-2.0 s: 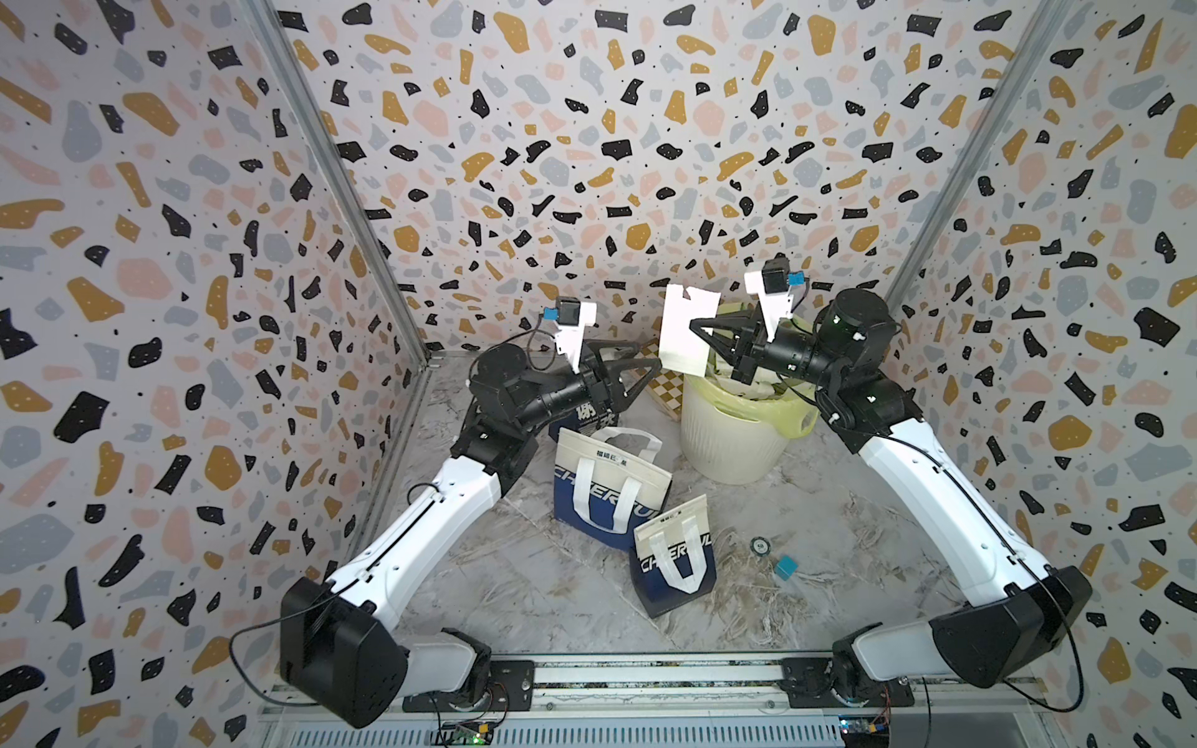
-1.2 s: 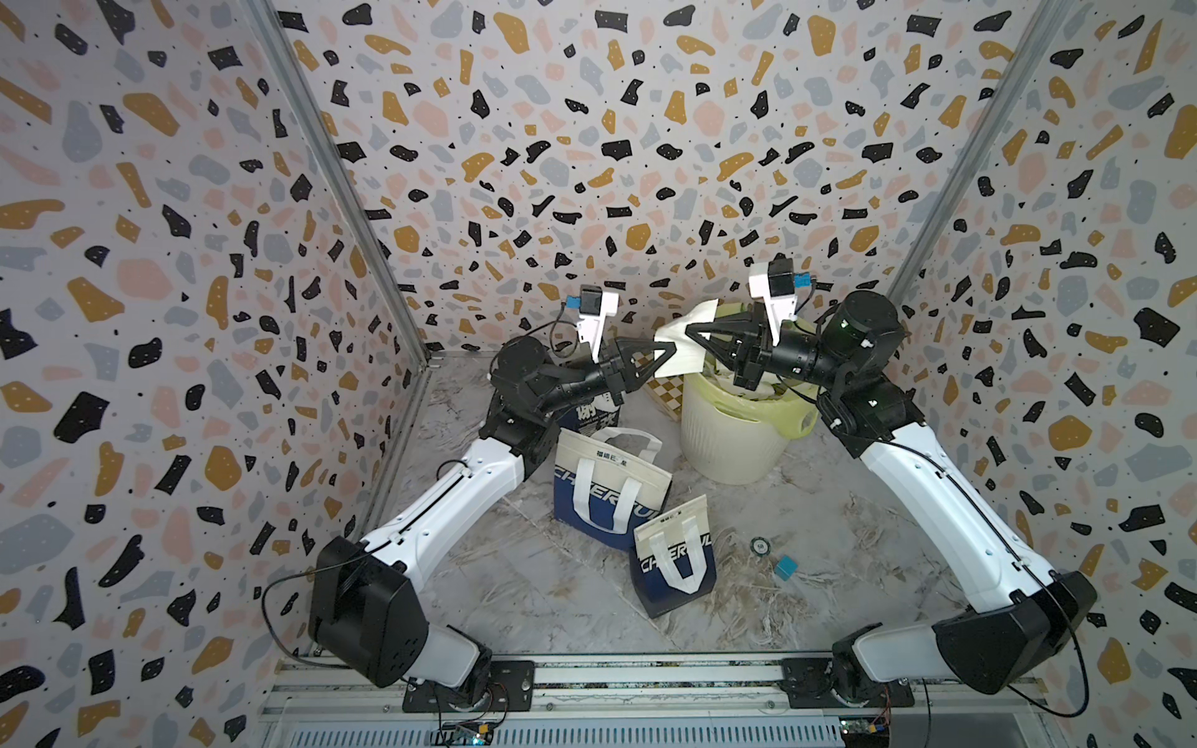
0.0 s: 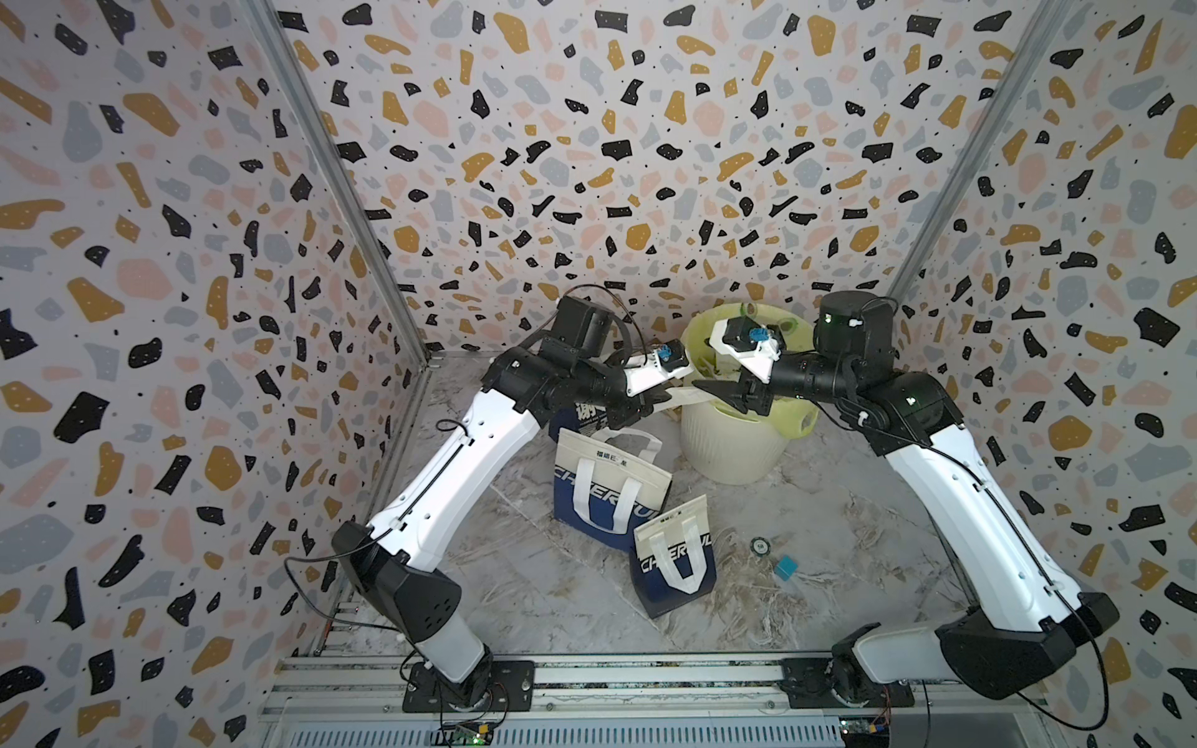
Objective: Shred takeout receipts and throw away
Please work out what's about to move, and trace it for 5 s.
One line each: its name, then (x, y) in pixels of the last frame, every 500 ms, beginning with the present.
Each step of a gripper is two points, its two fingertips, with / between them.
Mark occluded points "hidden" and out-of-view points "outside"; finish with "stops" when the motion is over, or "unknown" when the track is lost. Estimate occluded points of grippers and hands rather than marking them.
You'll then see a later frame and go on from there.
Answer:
white paper receipt: (686, 395) (686, 396) (682, 394) (680, 392) (682, 384) (685, 384) (683, 390) (678, 387) (673, 377) (664, 367) (674, 347)
robot's left gripper: (669, 398)/(669, 399) (672, 402)/(672, 404) (672, 397)/(672, 399) (672, 395)/(673, 396) (662, 369)/(673, 404) (665, 344)/(675, 381) (675, 362)/(677, 381) (677, 375)/(677, 375) (676, 365)/(676, 366) (669, 346)/(669, 347) (670, 322)/(671, 322)
robot's right gripper: (694, 382)/(706, 344) (682, 395)/(685, 374) (676, 387)/(677, 386) (662, 418)/(662, 417) (704, 367)/(704, 367) (697, 381)/(697, 381) (686, 383)/(686, 382) (683, 380)/(683, 379) (658, 396)/(659, 395) (717, 341)/(717, 340) (730, 301)/(754, 297)

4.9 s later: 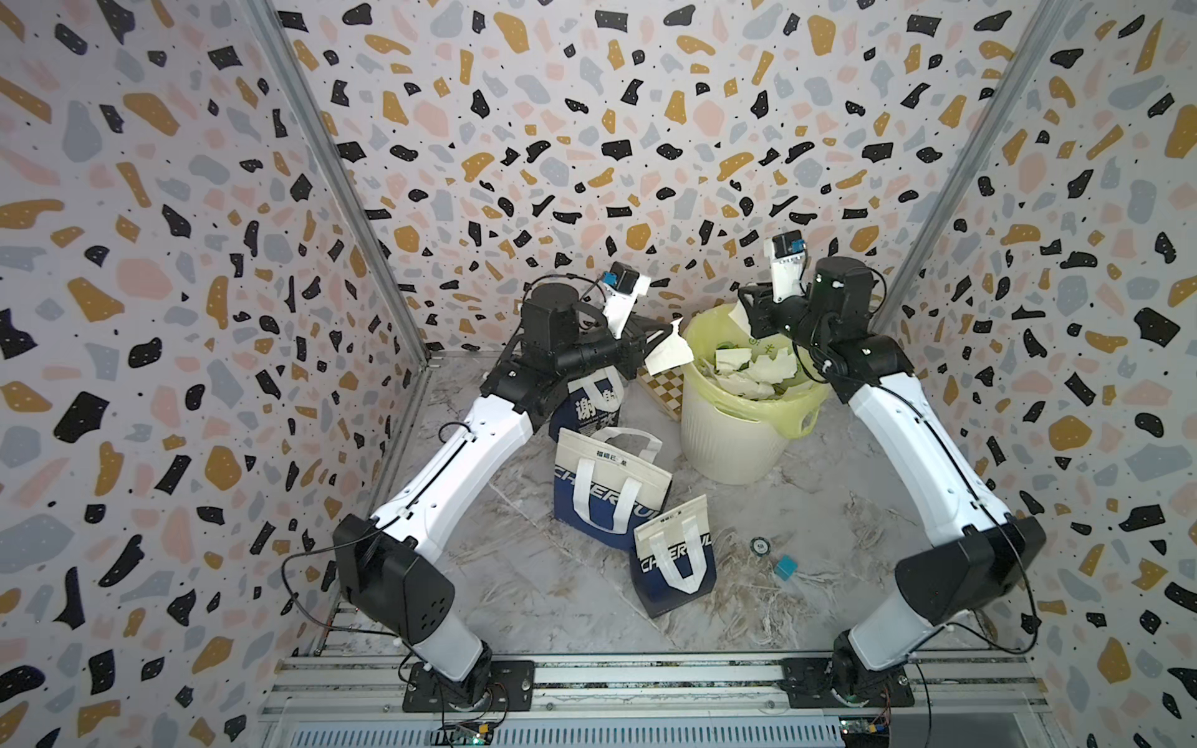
white paper receipt: (670, 350) (693, 336) (705, 326) (708, 327) (706, 326) (699, 332) (692, 339) (696, 331) (703, 326) (726, 343) (752, 372)
robot's left gripper: (670, 328)/(671, 329) (689, 309)/(690, 310) (701, 303)/(702, 303) (709, 304)/(710, 304) (709, 306)/(714, 309) (716, 308)/(716, 308) (704, 318)/(705, 318) (704, 318)/(705, 318) (712, 320)/(713, 320) (741, 337)/(742, 337) (743, 338)/(770, 366)
robot's right gripper: (738, 292)/(751, 288) (734, 320)/(763, 316) (741, 329)/(760, 308) (712, 324)/(719, 315) (714, 318)/(715, 318) (711, 315)/(711, 315) (685, 361)/(685, 360) (759, 301)/(760, 300) (741, 331)/(769, 324) (758, 338)/(786, 336) (772, 334)/(798, 335)

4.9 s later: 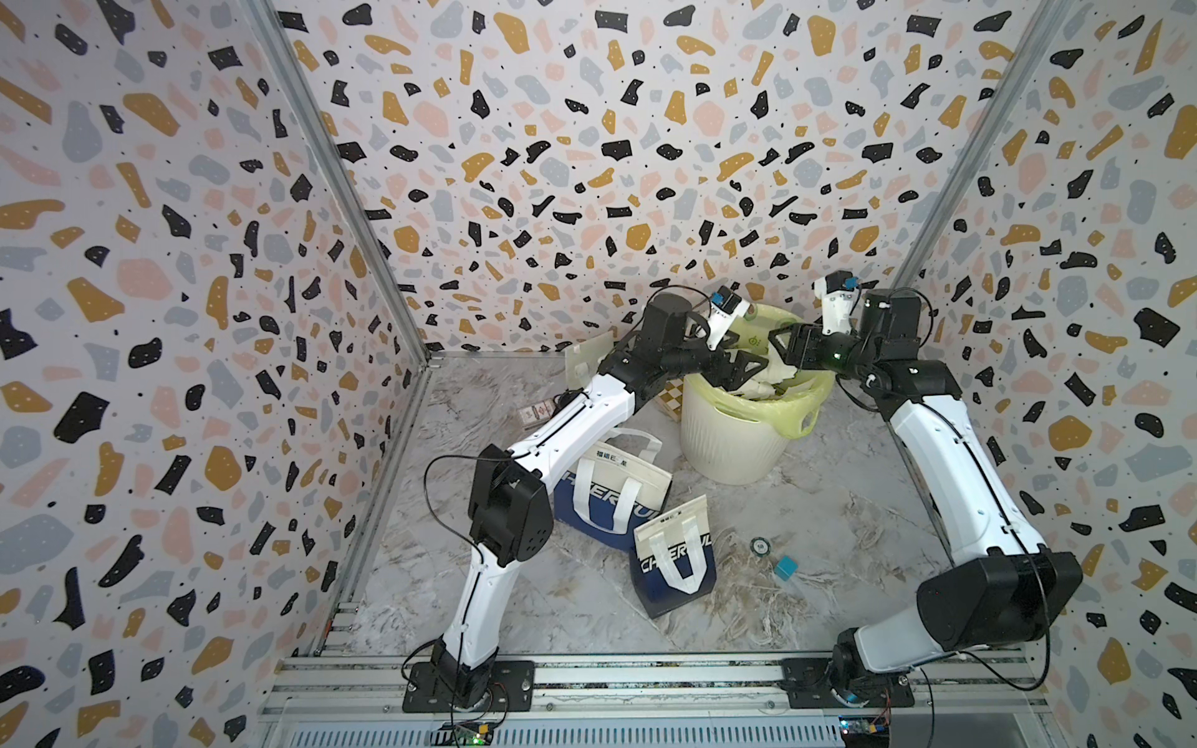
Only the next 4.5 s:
robot's left gripper: (743, 339)/(770, 365) (753, 334)/(774, 369) (761, 342)/(770, 354) (750, 325)/(774, 352) (689, 261)/(728, 285) (481, 358)/(529, 359) (449, 474)/(493, 472) (470, 470)/(513, 470) (469, 471)/(511, 468) (457, 472)/(501, 465)
robot's right gripper: (772, 334)/(797, 335) (776, 324)/(796, 331) (761, 326)/(775, 337) (801, 310)/(820, 322) (835, 335)/(863, 343) (866, 424)/(896, 435) (811, 459)/(840, 463) (798, 461)/(827, 463) (789, 459)/(837, 462) (788, 458)/(835, 461)

